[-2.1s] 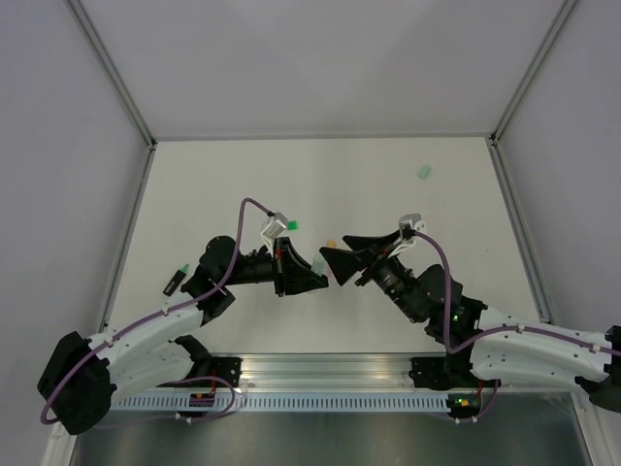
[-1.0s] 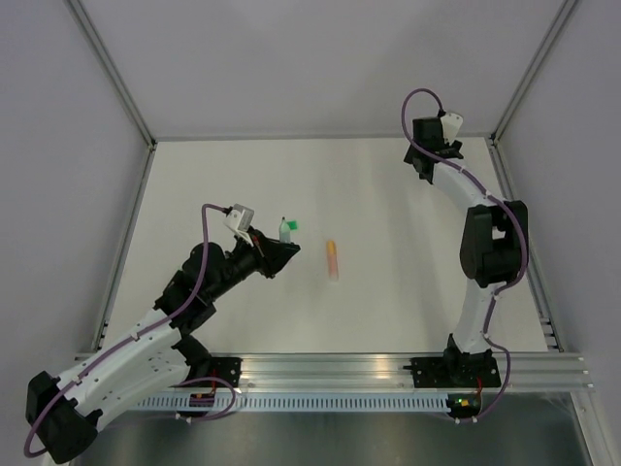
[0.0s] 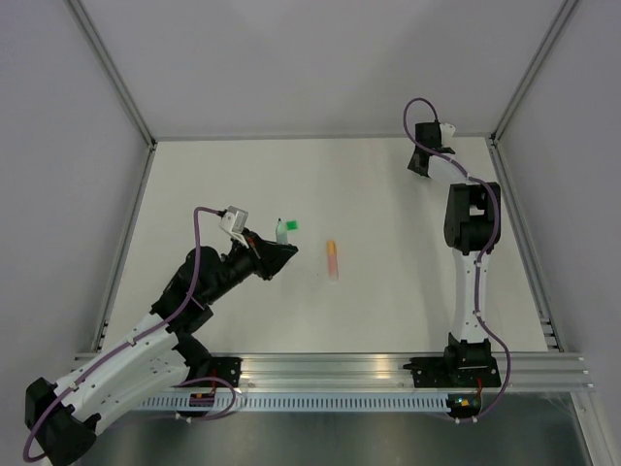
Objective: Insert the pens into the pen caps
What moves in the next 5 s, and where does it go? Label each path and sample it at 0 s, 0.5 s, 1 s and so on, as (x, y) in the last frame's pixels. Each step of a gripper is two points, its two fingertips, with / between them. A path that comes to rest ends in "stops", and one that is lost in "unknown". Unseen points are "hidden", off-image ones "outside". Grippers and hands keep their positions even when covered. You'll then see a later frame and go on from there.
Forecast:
pale green highlighter pen: (282, 238) (275, 237) (266, 237) (257, 238) (254, 238) (253, 238) (255, 238) (255, 238) (255, 238) (256, 238) (265, 240)
robot's left gripper: (294, 245)/(296, 246) (293, 245)/(296, 246) (279, 240)/(281, 241) (269, 239)/(272, 240) (268, 239)/(270, 240) (266, 238)/(268, 239) (269, 239)/(271, 240) stops
robot's right gripper: (420, 169)/(433, 174) (423, 168)/(429, 169) (365, 210)/(369, 206) (368, 256)/(371, 241) (357, 195)/(373, 185) (377, 196)/(388, 215) (380, 235)/(386, 251) (378, 242)/(383, 259) (379, 247)/(384, 263) (381, 252)/(384, 261) (386, 250)/(389, 255)

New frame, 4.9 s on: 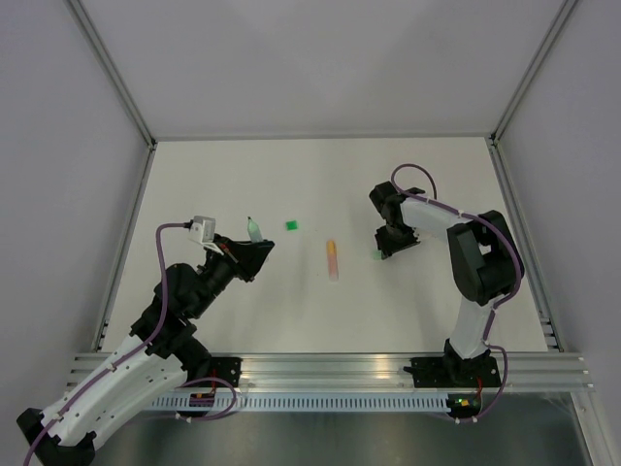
pale green highlighter pen: (257, 239) (290, 246) (302, 249) (303, 249) (302, 249) (302, 249) (300, 254) (299, 255) (299, 252) (302, 261) (306, 274)
pale green pen cap: (380, 254) (380, 223) (338, 213) (321, 216) (314, 222) (306, 228) (303, 236) (302, 238) (302, 234) (305, 242) (308, 254)
robot's left gripper: (270, 240)/(272, 241) (299, 252)/(302, 253) (310, 259)/(312, 261) (311, 258)/(314, 259) (311, 258)/(313, 259) (310, 257)/(313, 259) (309, 265)/(311, 266) (305, 266)/(307, 267) (308, 262)/(310, 264) (319, 274)/(320, 276) (320, 284)/(320, 287)
robot's right gripper: (384, 253)/(386, 257) (383, 222)/(387, 226) (334, 201)/(339, 202) (312, 207)/(317, 207) (305, 211)/(311, 211) (305, 217)/(311, 216) (301, 226)/(307, 226) (298, 236)/(304, 236) (290, 246)/(315, 243) (300, 240)/(321, 224) (299, 256)/(306, 248)

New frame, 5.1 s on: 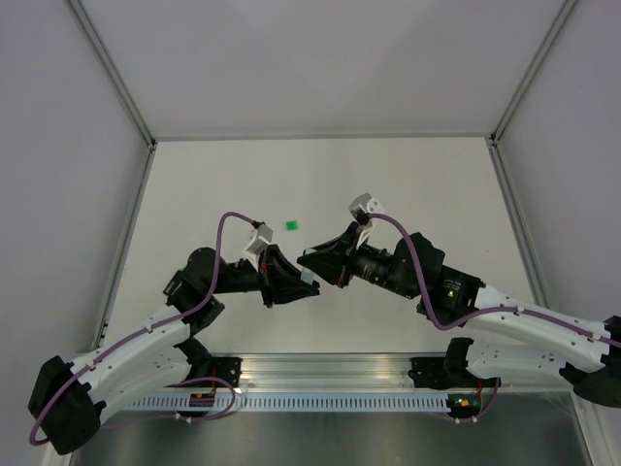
pale green highlighter pen: (307, 277) (305, 288) (307, 292) (308, 291) (308, 287) (307, 279) (305, 282) (305, 283) (306, 285) (307, 278) (304, 267)
pale green pen cap: (309, 257) (308, 267) (311, 270) (314, 270) (313, 267) (309, 259) (307, 259) hidden hidden hidden hidden
robot's left gripper: (320, 285)/(320, 288) (317, 299)/(317, 301) (319, 302)/(319, 305) (319, 304)/(318, 306) (321, 292)/(320, 295) (320, 287)/(319, 291) (319, 289)/(318, 292) (318, 291)/(318, 294) (319, 297)/(318, 300) (318, 288)/(317, 291) (315, 272)/(315, 275)
robot's right gripper: (300, 256)/(303, 253) (301, 270)/(303, 266) (301, 272)/(302, 268) (304, 275)/(306, 271) (304, 281)/(310, 269) (298, 273)/(312, 249) (289, 261)/(300, 241) (291, 259)/(293, 255) (293, 265)/(295, 260) (292, 259)/(294, 254) (297, 255)/(299, 251)

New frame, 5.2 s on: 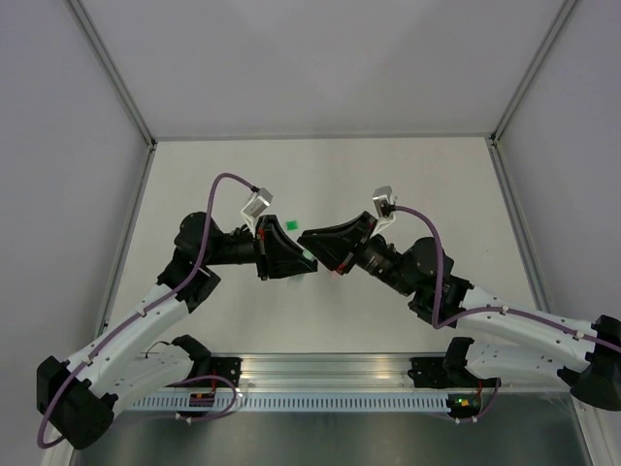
pale green highlighter pen: (303, 262) (303, 254) (292, 251) (287, 250) (286, 249) (287, 250) (286, 248) (290, 253) (293, 259) (294, 264) (292, 265)
pale green pen cap: hidden (309, 236) (294, 232) (286, 230) (284, 230) (285, 231) (285, 229) (288, 233) (290, 238) (289, 241) (284, 242)
robot's left gripper: (317, 261)/(317, 263) (316, 251)/(316, 254) (306, 247)/(306, 250) (300, 242)/(299, 245) (299, 242)/(299, 245) (300, 243)/(299, 246) (300, 241)/(299, 244) (301, 236)/(303, 260) (301, 221)/(306, 246) (309, 236)/(309, 239) (304, 240)/(303, 244)
robot's right gripper: (298, 239)/(301, 236) (291, 218)/(310, 203) (312, 271)/(323, 246) (288, 277)/(291, 260) (279, 273)/(281, 261) (277, 270)/(278, 262) (274, 267)/(274, 265) (277, 264)/(278, 262) (284, 277)/(284, 275) (287, 280)/(288, 278) (288, 281)/(289, 278)

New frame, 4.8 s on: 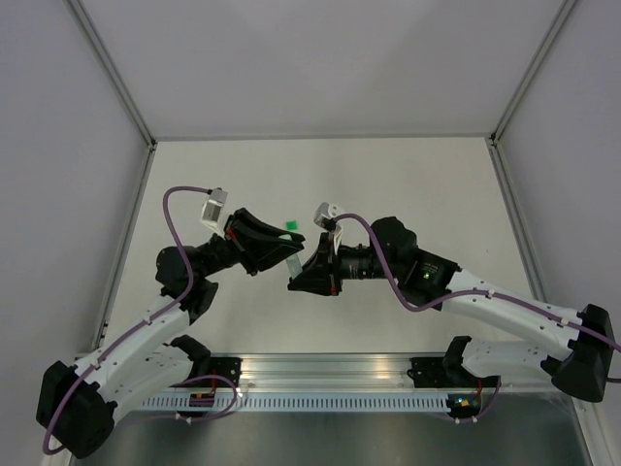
pale green highlighter pen: (295, 267) (286, 262) (286, 256) (300, 247) (332, 245) (349, 250) (351, 252) (342, 259) stops
pale green pen cap: (287, 245) (278, 239) (272, 236) (288, 229) (327, 229) (346, 235) (349, 239) (340, 245) stops
robot's left gripper: (305, 240)/(304, 244) (299, 234)/(298, 238) (290, 230)/(289, 234) (304, 223)/(305, 242) (287, 214)/(306, 223) (263, 230)/(290, 229) (256, 229)/(283, 226) (248, 230)/(276, 225) (184, 208)/(214, 194) (159, 247)/(188, 246) (165, 271)/(189, 271)
robot's right gripper: (289, 281)/(290, 278) (281, 277)/(281, 275) (283, 266)/(283, 264) (293, 243)/(294, 240) (325, 253)/(327, 251) (355, 256)/(358, 256) (345, 261)/(349, 261) (342, 262)/(350, 263) (349, 247)/(358, 248) (353, 245)/(362, 246) (348, 250)/(357, 250)

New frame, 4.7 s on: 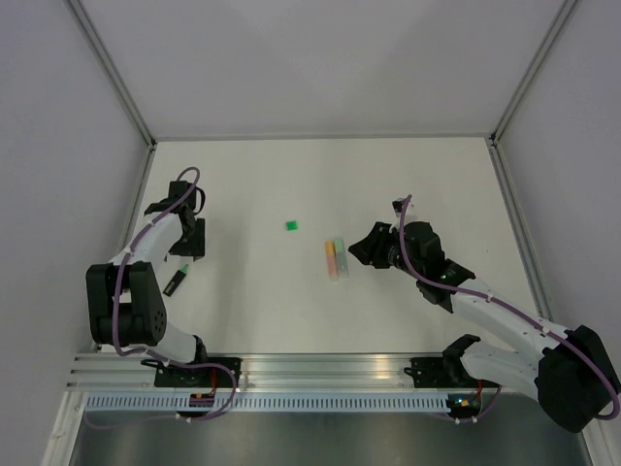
black highlighter with green tip: (176, 281) (176, 281) (183, 278) (216, 264) (243, 256) (242, 257) (248, 256) (271, 251) (251, 245) (228, 244) (219, 246)
robot's left gripper: (168, 259)/(193, 260) (168, 276)/(188, 276) (175, 279)/(185, 280) (220, 263)/(224, 264) (243, 258)/(247, 259) (241, 259)/(247, 261) (246, 261)/(246, 261) (290, 246)/(291, 246) (250, 242)/(251, 242) (233, 240)/(234, 240) (224, 241)/(224, 241)
robot's right gripper: (350, 248)/(360, 248) (347, 250)/(356, 250) (346, 250)/(355, 251) (346, 251)/(355, 251) (346, 251)/(355, 251) (346, 251)/(355, 251) (346, 252)/(354, 251) (330, 227)/(345, 223) (312, 211)/(323, 204) (295, 242)/(303, 220) (287, 238)/(294, 217)

